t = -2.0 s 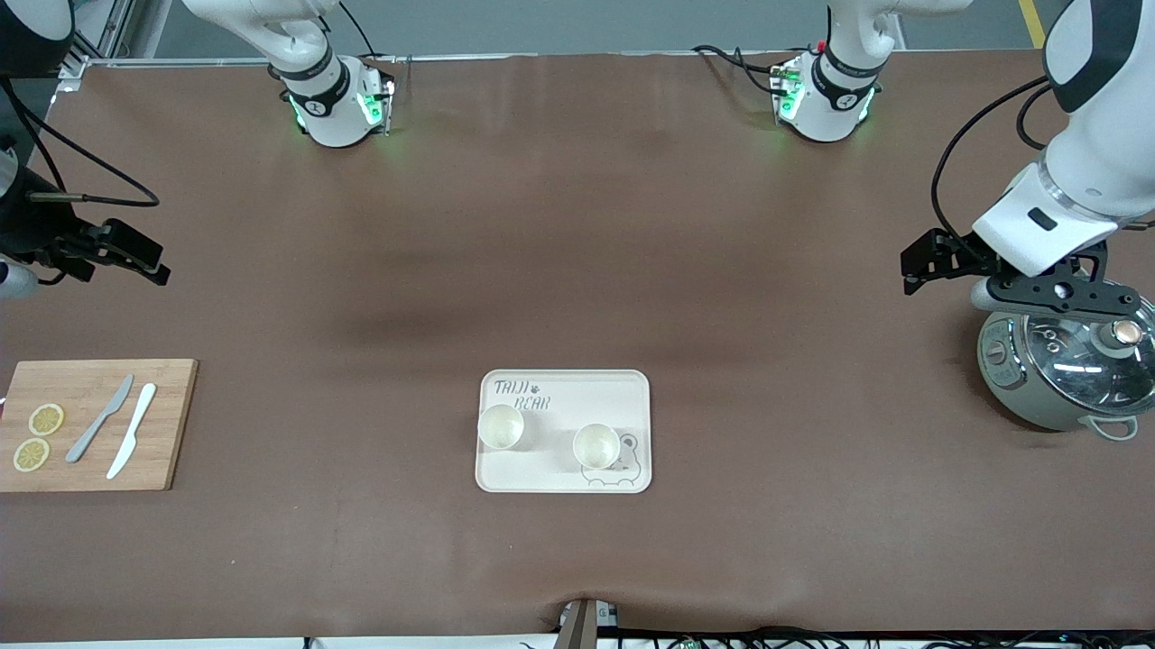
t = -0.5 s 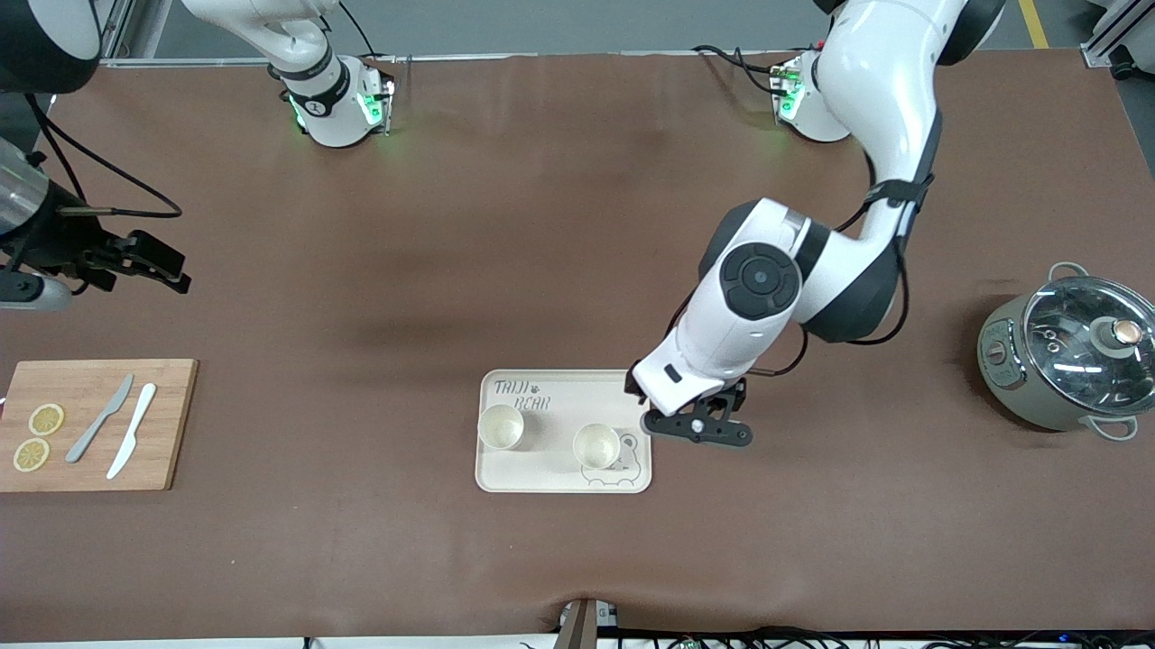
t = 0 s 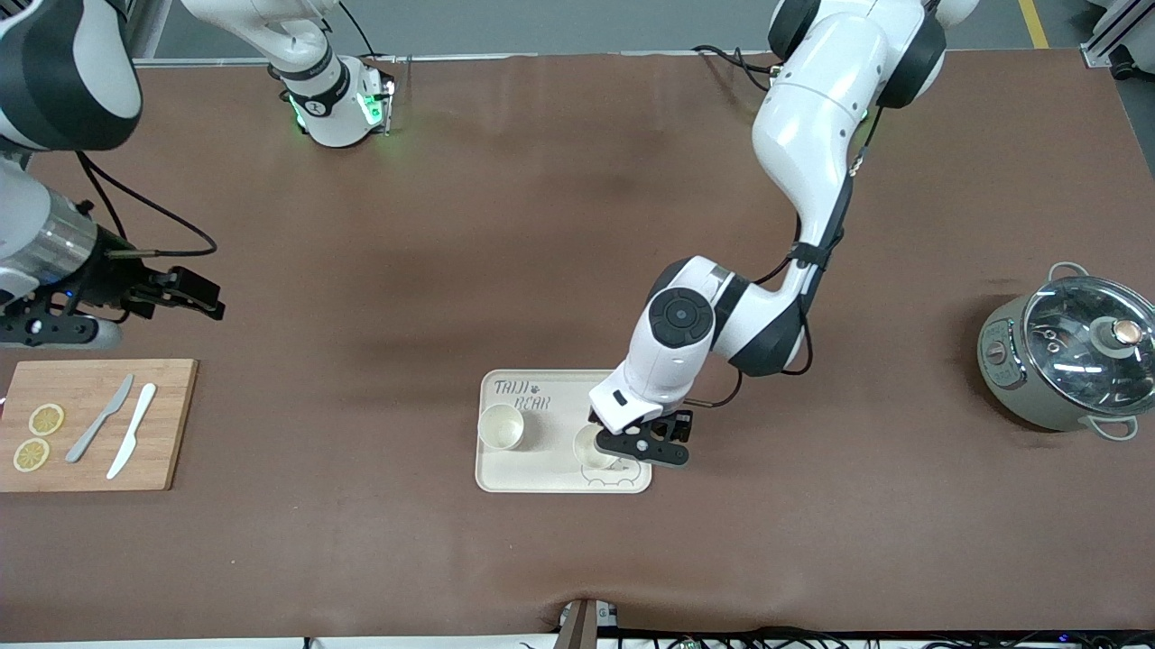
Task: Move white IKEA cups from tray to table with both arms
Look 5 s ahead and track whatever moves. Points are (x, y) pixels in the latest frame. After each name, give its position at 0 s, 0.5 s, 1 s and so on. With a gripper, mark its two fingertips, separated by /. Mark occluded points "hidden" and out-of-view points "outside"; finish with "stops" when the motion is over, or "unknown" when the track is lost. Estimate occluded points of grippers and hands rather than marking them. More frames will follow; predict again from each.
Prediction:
white cup: (502, 427) (502, 427) (502, 427) (502, 427) (502, 427) (502, 427) (502, 427) (499, 431) (463, 449) (378, 470) (320, 471)
white cup: (596, 445) (596, 445) (596, 445) (596, 445) (596, 445) (599, 447) (649, 434) (732, 398) (783, 369) (789, 361) (798, 363)
robot's left gripper: (603, 432)/(656, 443) (593, 446)/(644, 458) (591, 456)/(643, 468) (592, 454)/(643, 466) (595, 458)/(635, 465) (612, 463)/(615, 463) (664, 440)/(667, 440) (760, 407)/(764, 407) (799, 381)/(801, 381) (798, 372)/(801, 372) (817, 376)/(820, 376)
robot's right gripper: (156, 313)/(221, 314) (233, 348)/(291, 353) (314, 380)/(368, 389) (376, 400)/(427, 411) (422, 422)/(470, 432) (446, 421)/(493, 431) (463, 420)/(495, 427) (487, 423)/(489, 423) (448, 446)/(450, 447) (356, 468)/(358, 468) (270, 479)/(272, 478)

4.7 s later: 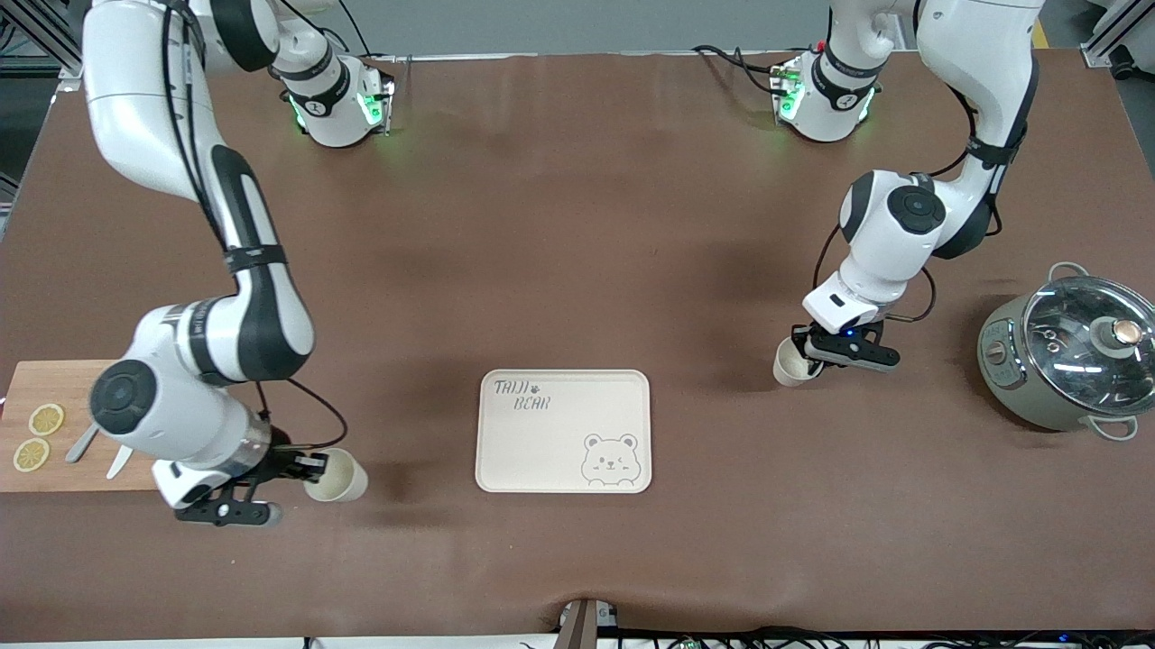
white cup: (336, 476) (306, 466) (276, 456) (258, 451) stops
robot's left gripper: (810, 373)/(813, 374) (817, 379)/(820, 379) (807, 380)/(826, 384) (826, 371)/(879, 381) (865, 340)/(923, 351) (911, 291)/(974, 304) (929, 187)/(1000, 201) (964, 160)/(1039, 172) (969, 218)/(1045, 230) (938, 228)/(1014, 243) (931, 239)/(1006, 254)
robot's right gripper: (311, 477)/(313, 477) (242, 476)/(244, 476) (220, 461)/(222, 461) (234, 458)/(242, 457) (207, 465)/(250, 457) (141, 451)/(199, 442) (94, 391)/(155, 394) (52, 332)/(117, 337) (25, 280)/(94, 285) (50, 268)/(116, 273) (58, 266)/(124, 271)

